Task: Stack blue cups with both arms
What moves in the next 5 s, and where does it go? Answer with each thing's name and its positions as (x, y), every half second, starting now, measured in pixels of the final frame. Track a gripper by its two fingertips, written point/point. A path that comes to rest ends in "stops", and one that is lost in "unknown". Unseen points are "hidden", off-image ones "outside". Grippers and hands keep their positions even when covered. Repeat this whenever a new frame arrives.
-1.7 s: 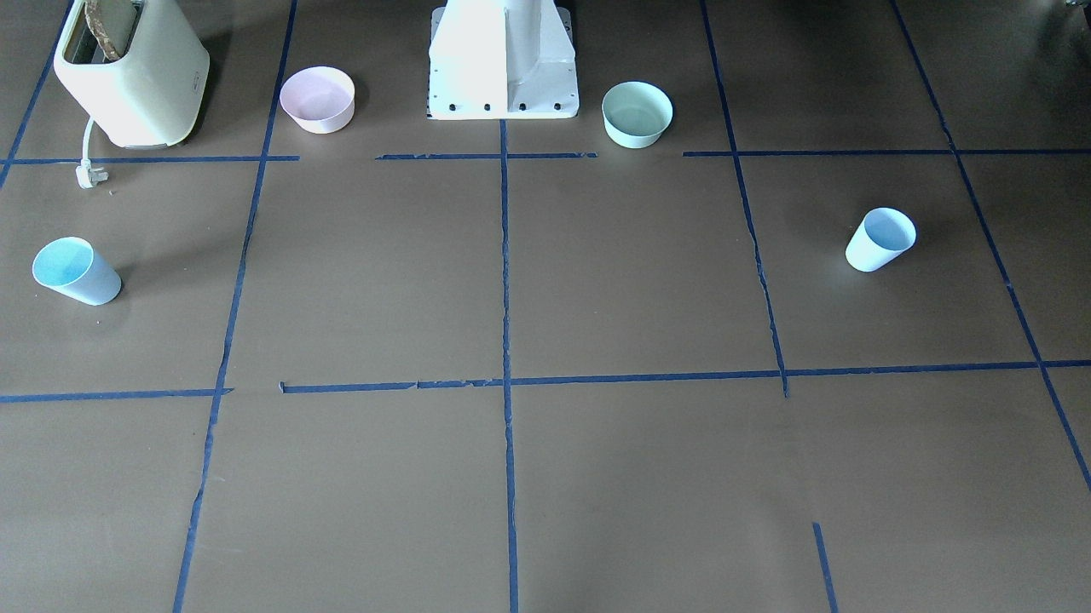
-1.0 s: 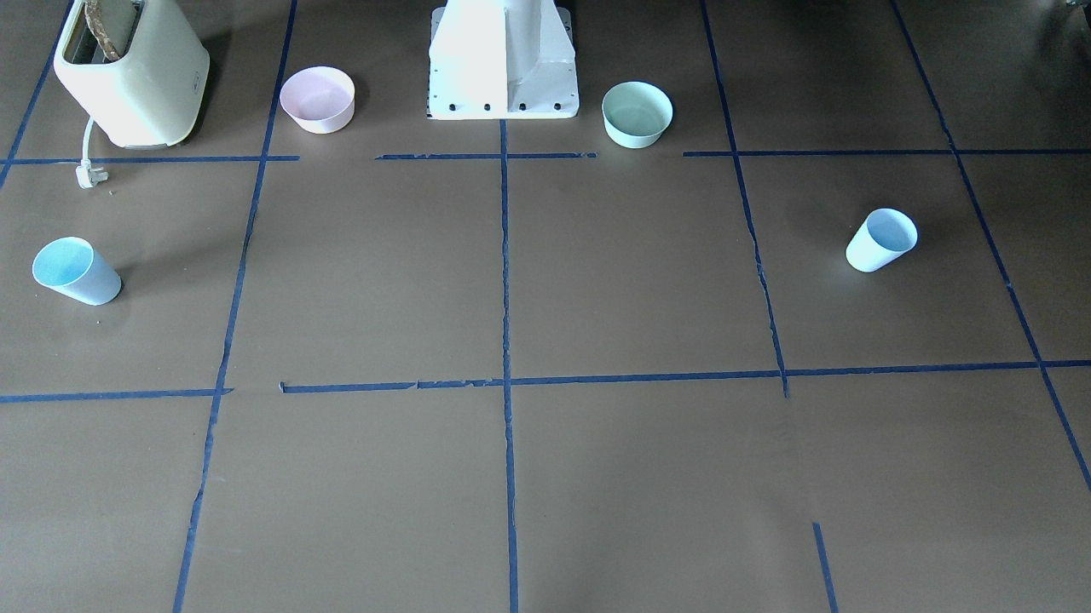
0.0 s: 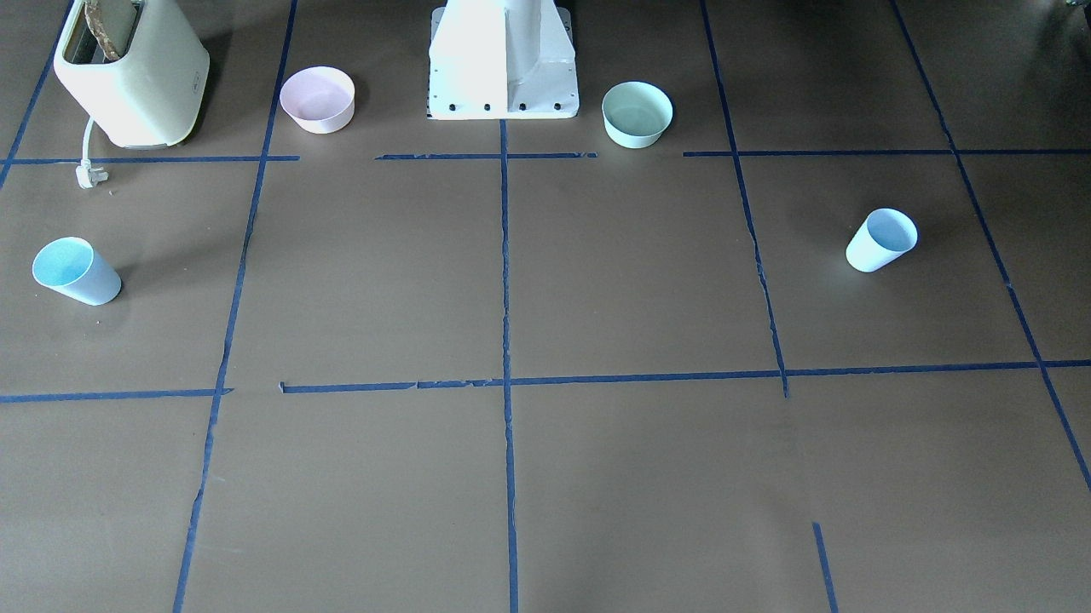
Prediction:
pale blue cup: (881, 240) (881, 240) (881, 240) (881, 240) (881, 240) (817, 244) (736, 248) (654, 252) (599, 255) (554, 257) (509, 259)
robot's left gripper: outside outside outside/(1039, 218) (995, 226)/(944, 230) (955, 225)/(904, 227) (932, 231)/(883, 232) (897, 245)/(882, 245) (721, 258)/(720, 258) (557, 262)/(555, 262) (530, 264)/(528, 264) (528, 260)/(522, 260)

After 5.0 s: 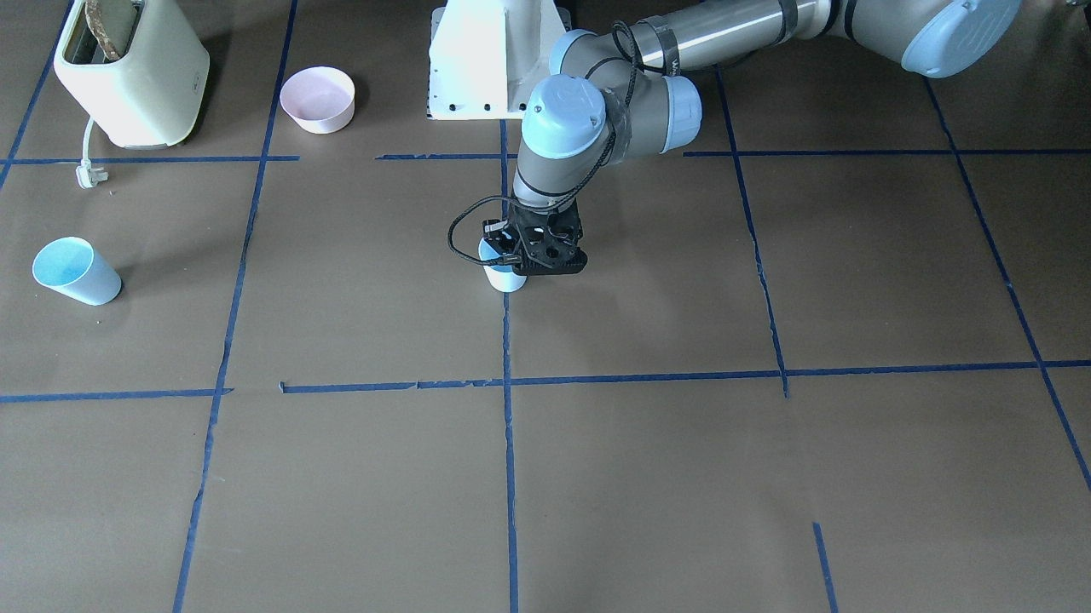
blue cup: (77, 271) (77, 271) (77, 271) (77, 270) (77, 268) (140, 266) (278, 254) (416, 242) (498, 234) (501, 242) (503, 253)
robot's left gripper: (529, 260)/(520, 260) (556, 268)/(499, 268) (572, 269)/(510, 270) (573, 266)/(511, 266) (607, 263)/(543, 261) (694, 245)/(631, 240) (717, 245)/(656, 241) stops
robot's right gripper: outside outside (48, 264)/outside (66, 268)/(8, 274) (66, 273)/(45, 275) (120, 275)/(118, 276) (339, 253)/(337, 254) (456, 237)/(454, 237) (480, 238)/(478, 238) (482, 235)/(480, 235) (492, 233)/(468, 234)

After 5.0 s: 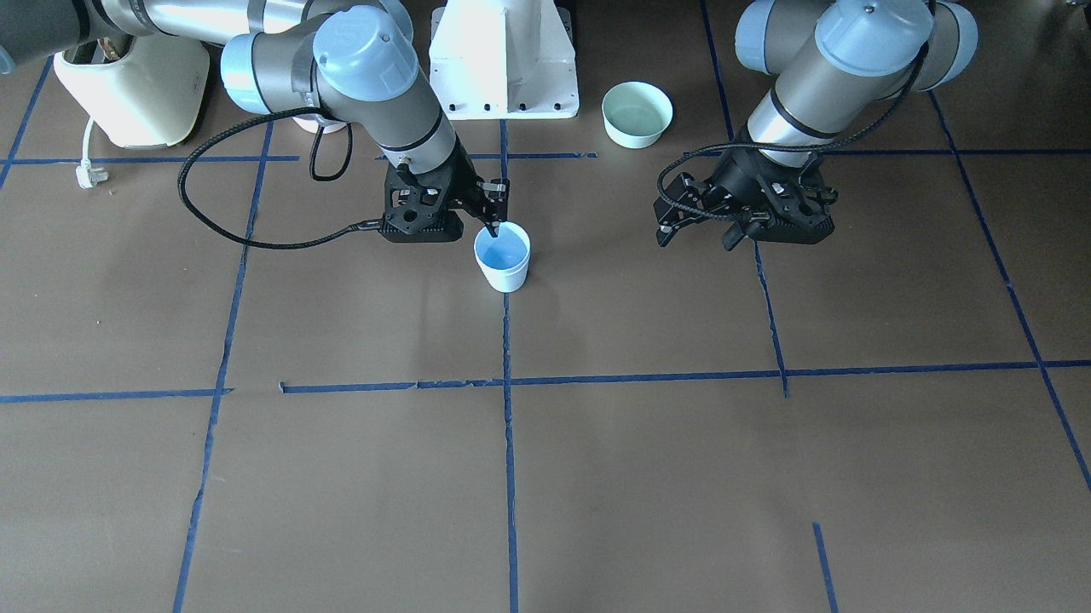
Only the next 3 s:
robot's left gripper: (721, 246)/(660, 242) (774, 250)/(713, 242) (1002, 270)/(931, 255) outside outside outside outside
robot's right gripper: (494, 233)/(465, 233) (404, 238)/(339, 239) (142, 292)/(66, 302) outside outside outside outside

